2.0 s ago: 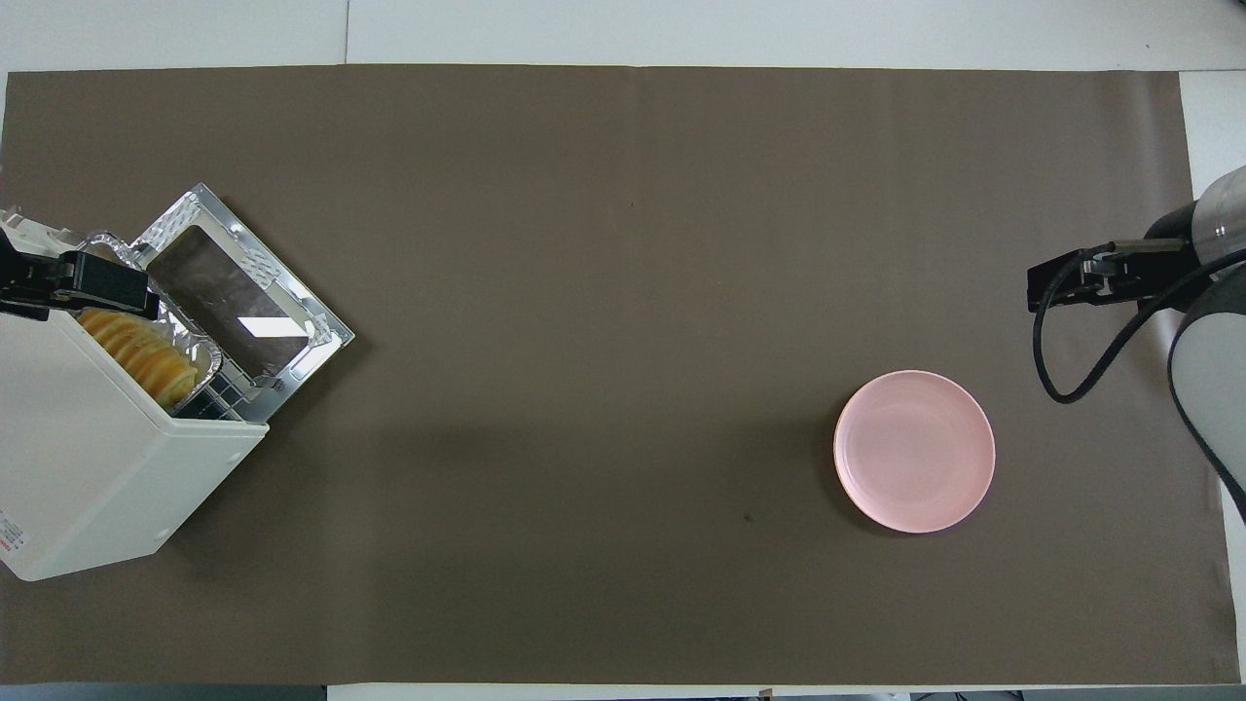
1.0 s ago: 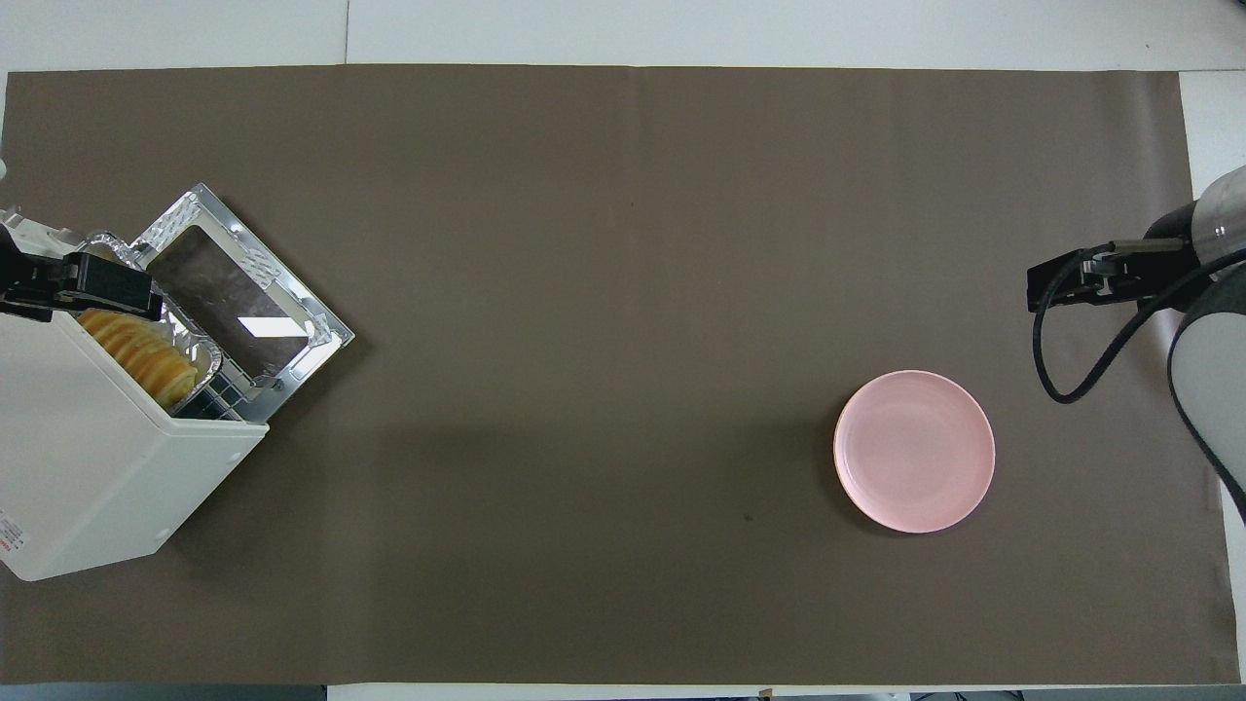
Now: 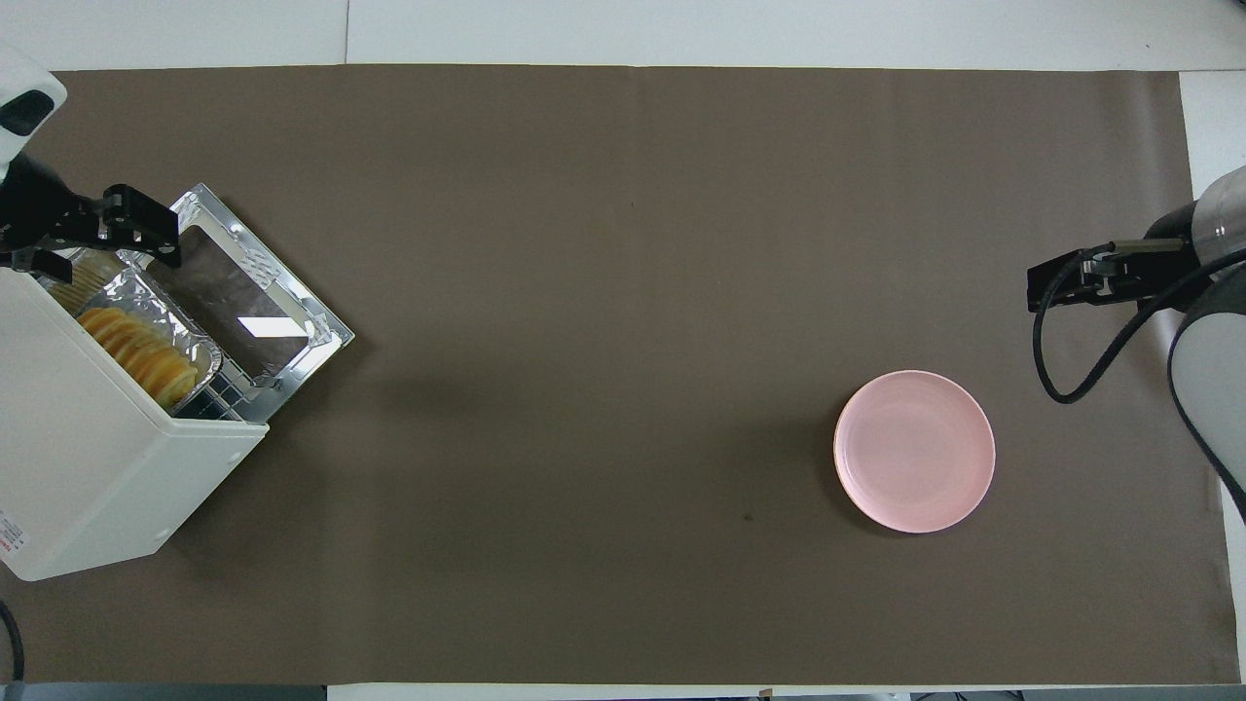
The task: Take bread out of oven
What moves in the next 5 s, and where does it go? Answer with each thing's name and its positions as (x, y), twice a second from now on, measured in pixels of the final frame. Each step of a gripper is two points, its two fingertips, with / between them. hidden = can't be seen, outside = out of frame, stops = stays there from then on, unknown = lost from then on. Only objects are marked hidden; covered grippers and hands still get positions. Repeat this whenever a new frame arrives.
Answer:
aluminium foil tray: (127, 335) (127, 335) (127, 335) (127, 335) (127, 335) (127, 335) (127, 335) (130, 318) (197, 283) (329, 278) (405, 270)
golden ridged bread loaf: (136, 352) (136, 352) (136, 352) (136, 352) (136, 352) (136, 352) (136, 352) (134, 335) (205, 294) (336, 289) (409, 282)
robot's left gripper: (167, 255)/(63, 271) (218, 209)/(127, 243) (226, 231)/(148, 271) (229, 268)/(150, 303) (234, 290)/(156, 325) (224, 298)/(163, 326) (206, 312)/(169, 329) (194, 312)/(193, 312) (256, 256)/(255, 257) (404, 262)/(403, 263) (483, 256)/(481, 257)

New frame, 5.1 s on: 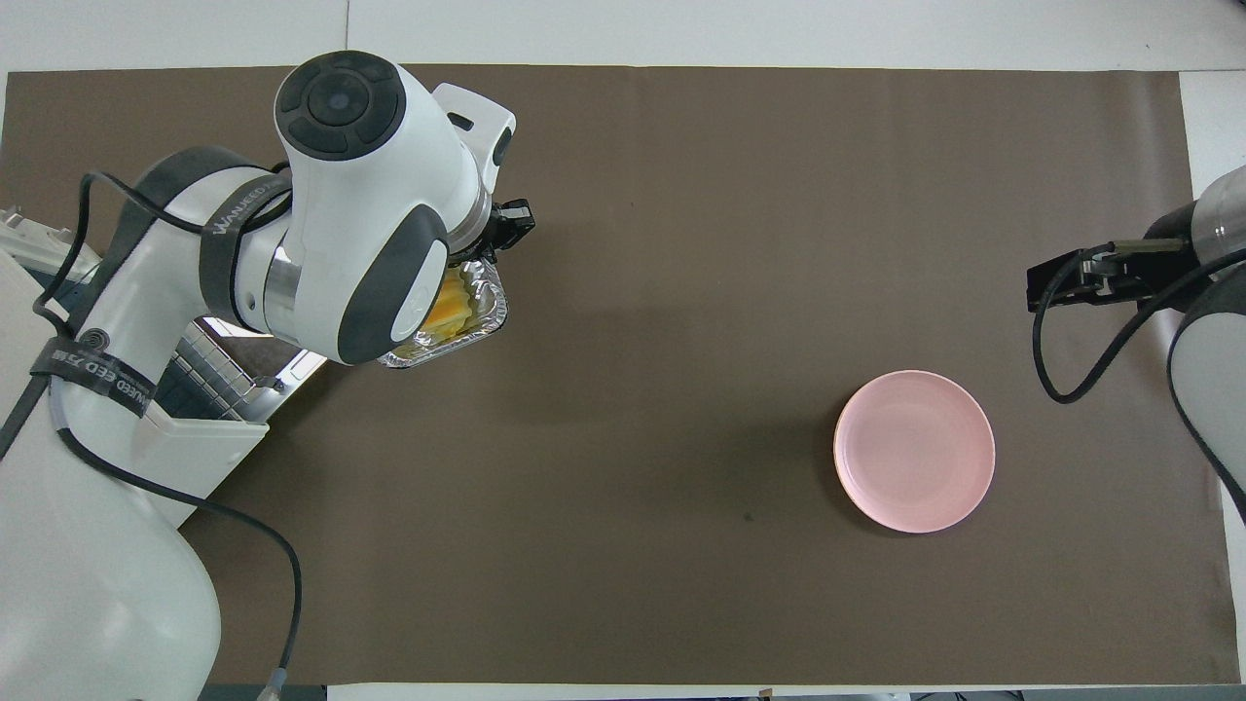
aluminium foil tray: (417, 267) (500, 269) (566, 293) (600, 321) (629, 347) stops
golden ridged bread loaf: (421, 278) (498, 280) (559, 303) (592, 329) (621, 353) stops
robot's left gripper: (487, 250)/(485, 251) (568, 274)/(566, 275) (616, 317)/(615, 317) (650, 345)/(649, 345) (676, 366)/(674, 366) (707, 350)/(652, 351) (666, 260)/(589, 273) (441, 222)/(347, 221) (286, 246)/(181, 258) (177, 264)/(71, 280) (155, 295)/(48, 307)
robot's right gripper: (1139, 300)/(1036, 300) (1137, 302)/(1034, 302) (1137, 307)/(1034, 306) (1135, 308)/(1032, 308) (1128, 311)/(1027, 310) (1129, 310)/(1028, 313) (1113, 304)/(1013, 309) (972, 285)/(882, 304) (822, 302)/(741, 317) (754, 330)/(680, 337) (731, 348)/(661, 348)

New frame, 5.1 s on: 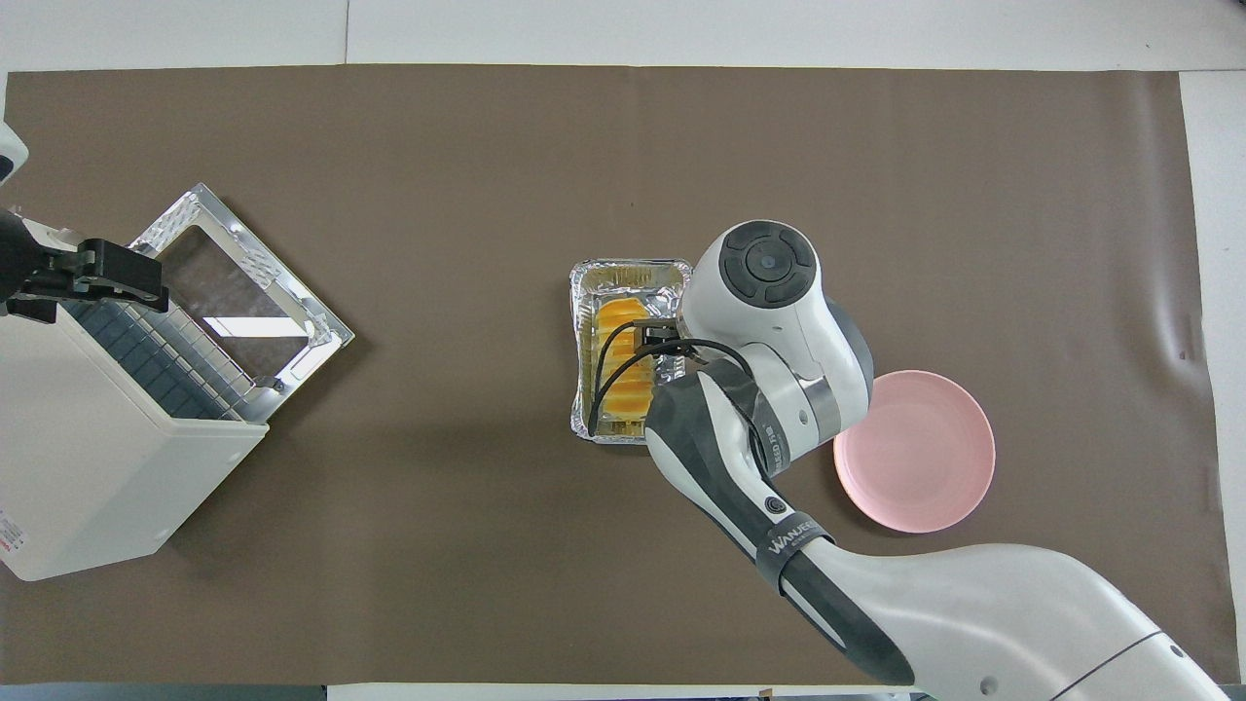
aluminium foil tray: (633, 352) (634, 348) (638, 340) (732, 267) (886, 236) (910, 276) (917, 288) (917, 288) (917, 288) (913, 289) (907, 293)
golden ridged bread loaf: (623, 358) (625, 355) (630, 348) (722, 277) (862, 252) (888, 287) (896, 300) (896, 300) (896, 300) (894, 302) (900, 331)
robot's right gripper: (729, 351)/(659, 350) (716, 370)/(663, 367) (685, 368)/(684, 368) (783, 295)/(782, 294) (931, 270)/(930, 269) (949, 307)/(948, 307) (971, 308)/(943, 306) (968, 293)/(901, 291) (931, 299)/(867, 299) (905, 305)/(880, 306) (913, 320)/(906, 320)

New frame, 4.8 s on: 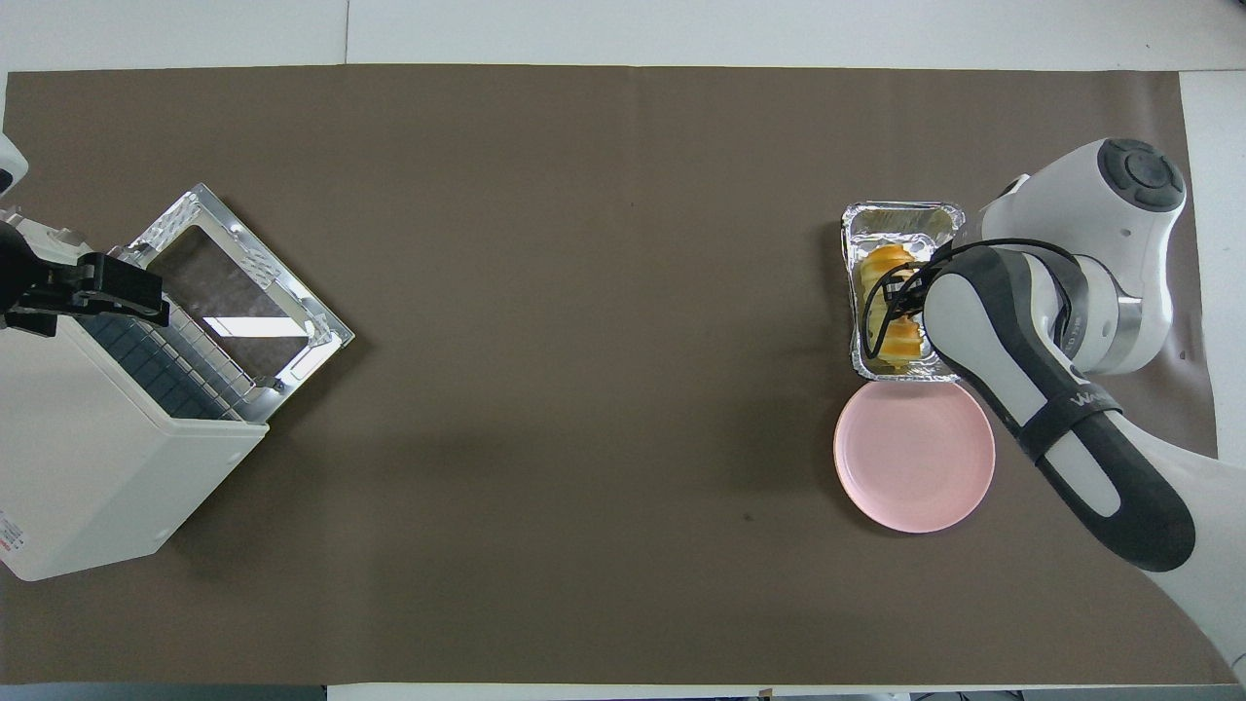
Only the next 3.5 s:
golden ridged bread loaf: (892, 304) (919, 393) (942, 474) (939, 497) (925, 475) stops
robot's right gripper: (901, 311)/(893, 312) (953, 377)/(946, 377) (952, 486)/(945, 486) (946, 502)/(940, 502) (929, 477)/(923, 477) (963, 450)/(905, 450) (1024, 392)/(942, 394) (1149, 353)/(1043, 359)

